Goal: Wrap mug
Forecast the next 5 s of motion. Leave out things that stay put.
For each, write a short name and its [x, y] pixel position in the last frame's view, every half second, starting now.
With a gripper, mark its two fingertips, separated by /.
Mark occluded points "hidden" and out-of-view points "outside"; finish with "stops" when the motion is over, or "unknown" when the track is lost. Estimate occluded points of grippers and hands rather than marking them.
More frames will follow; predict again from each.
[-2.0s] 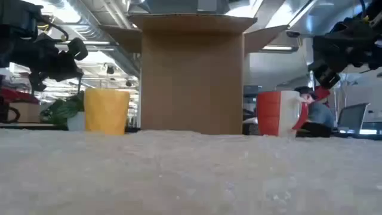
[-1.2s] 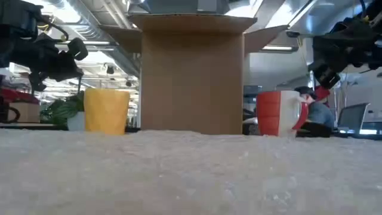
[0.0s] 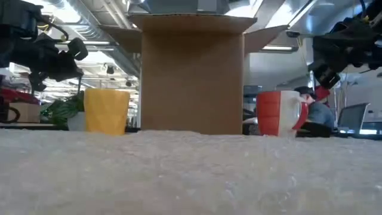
left gripper: [82, 74]/[43, 88] [82, 74]/[43, 88] [82, 74]/[43, 88] [93, 60]/[65, 70] [105, 46]/[87, 51] [112, 37]/[104, 38] [106, 51]/[99, 51] [101, 58]/[96, 58] [102, 64]/[96, 65] [103, 69]/[99, 72] [103, 69]/[99, 72]
right gripper: [309, 67]/[325, 87] [309, 67]/[325, 87] [301, 46]/[298, 54] outside outside outside [292, 49]/[310, 53] [285, 54]/[310, 62] [284, 72]/[313, 76] [285, 89]/[312, 86] [283, 93]/[302, 90]

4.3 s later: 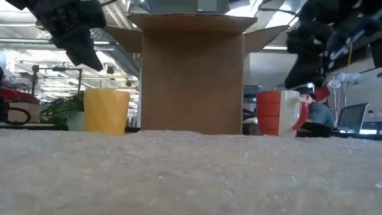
red and white mug: [281, 113] [283, 113] [285, 113] [287, 113] [287, 113] [287, 113] [287, 113] [284, 106] [286, 83] [291, 48] [269, 25]
left gripper: [103, 69]/[98, 72] [103, 69]/[99, 72] [103, 70]/[99, 72] [102, 72]/[98, 75] [96, 84]/[92, 86] [105, 78]/[101, 81] [98, 82]/[95, 85] stops
right gripper: [286, 87]/[316, 85] [284, 91]/[306, 89] [281, 96]/[296, 92] [279, 98]/[287, 95] [279, 91]/[284, 90] [287, 96]/[292, 94] [285, 106]/[291, 105] [284, 95]/[291, 94] [288, 63]/[296, 61] [295, 17]/[304, 14] outside

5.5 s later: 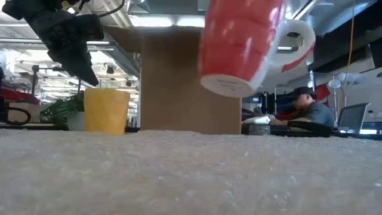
red and white mug: [248, 39] [230, 22] [217, 36] [209, 40] [217, 81] [217, 92] [215, 93] stops
yellow mug: [106, 111] [106, 111] [106, 111] [106, 111] [106, 111] [106, 111] [106, 111] [106, 111] [105, 111] [101, 112] [96, 112]
left gripper: [98, 82]/[95, 85] [118, 73]/[115, 76] [124, 78]/[121, 81] [120, 84]/[116, 87] [116, 87]/[112, 89] [111, 85]/[108, 88] [106, 82]/[103, 86] [101, 85]/[97, 88] [98, 93]/[92, 96] [96, 98]/[92, 97] [94, 102]/[91, 98]
right gripper: outside outside outside outside [216, 63]/[226, 60] [208, 55]/[218, 53] [199, 45]/[208, 44] [192, 38]/[199, 37] [188, 35]/[194, 35] [186, 35]/[192, 35] [185, 35]/[190, 35]

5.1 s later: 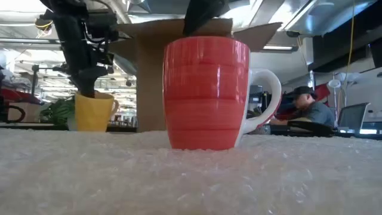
left gripper: [94, 103]/[91, 98] [94, 101]/[91, 97] [80, 85]/[75, 87] [87, 56]/[83, 60] [87, 26]/[82, 29] [90, 23]/[86, 25] [92, 22]/[88, 24] [92, 25]/[88, 27] [92, 28]/[88, 30] stops
right gripper: [184, 35]/[189, 35] [188, 34]/[193, 34] [190, 30]/[195, 30] [239, 40]/[243, 39] [293, 63]/[297, 61] [325, 85]/[330, 85] [351, 109]/[357, 110] [364, 125]/[374, 125] [367, 140]/[380, 139] [365, 143]/[377, 142] [354, 139]/[367, 138]

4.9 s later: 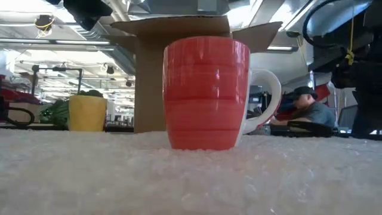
bubble wrap sheet: [191, 171] [191, 171] [191, 171] [191, 171] [192, 170] [194, 169] [198, 166] [207, 159] [217, 151] [223, 145] [224, 140]
right gripper: [353, 138]/[365, 137] [356, 143]/[373, 142] [358, 145]/[376, 144] [355, 140]/[365, 139] [357, 138]/[365, 137] [360, 136]/[369, 136] [351, 118]/[361, 119] [326, 77]/[334, 79] [300, 36]/[308, 38] [285, 11]/[292, 14] outside

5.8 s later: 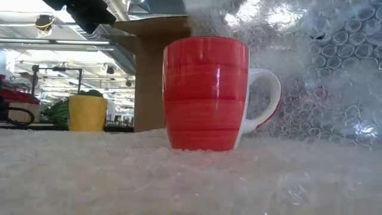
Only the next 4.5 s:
left gripper: [94, 32]/[89, 33] [95, 30]/[91, 31] [114, 28]/[109, 30] [150, 50]/[117, 36] [153, 55]/[119, 38] [167, 75]/[149, 48] [167, 76]/[152, 48] [167, 78]/[154, 49] [166, 77]/[154, 49] [156, 69]/[156, 47]
right gripper: outside [214, 17]/[223, 14] [202, 18]/[213, 17] [202, 18]/[213, 17] [202, 18]/[213, 17] [246, 10]/[257, 8] [244, 17]/[263, 19] [242, 24]/[269, 29] [236, 22]/[265, 27] [234, 29]/[252, 36]

